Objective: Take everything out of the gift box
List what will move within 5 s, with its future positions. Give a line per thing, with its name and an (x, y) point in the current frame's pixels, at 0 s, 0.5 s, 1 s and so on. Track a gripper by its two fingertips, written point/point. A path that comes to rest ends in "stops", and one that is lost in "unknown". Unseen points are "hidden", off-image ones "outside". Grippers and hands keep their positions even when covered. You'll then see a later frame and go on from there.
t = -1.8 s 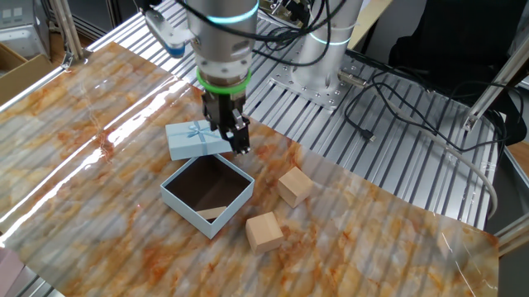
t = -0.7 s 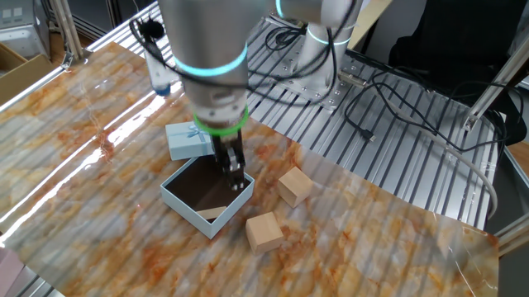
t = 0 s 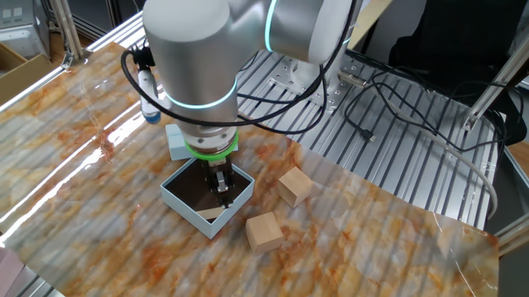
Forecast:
gripper: (225, 204)/(219, 180) (218, 207)/(213, 184) (217, 209)/(213, 185) (216, 210)/(213, 187) (215, 212)/(212, 189) (215, 213)/(213, 191) (214, 216)/(212, 194) (213, 218)/(212, 196) (212, 218)/(212, 197) stops

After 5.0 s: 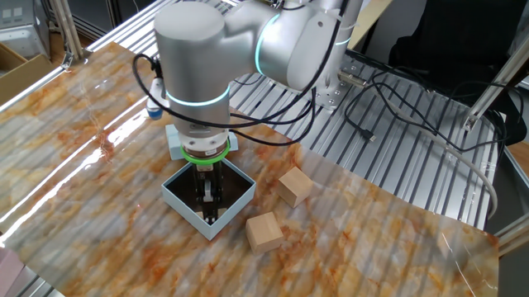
small wooden block: (212, 215) (212, 215) (212, 214) (212, 213) (211, 212) (211, 212) (213, 206) (216, 201) (226, 205) (238, 211) (247, 222)
gripper: (213, 222)/(213, 201) (213, 224)/(214, 204) (213, 222)/(214, 207) (213, 219)/(213, 211) (212, 218)/(212, 211) (212, 218)/(212, 210) (215, 210)/(214, 202) (219, 205)/(218, 196) (230, 198)/(227, 189) (246, 210)/(241, 201) (253, 230)/(248, 221)

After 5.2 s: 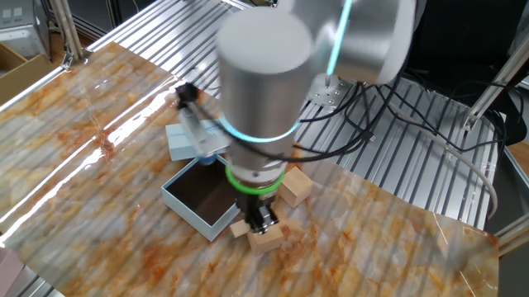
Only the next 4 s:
small wooden block: (249, 225) (257, 224) (266, 224) stops
gripper: (256, 229)/(252, 220) (262, 235)/(257, 226) (270, 229)/(265, 221) (274, 227)/(268, 219) (274, 229)/(268, 222) (274, 231)/(268, 223) (276, 232)/(266, 219) (281, 233)/(262, 209) (282, 226)/(259, 197)

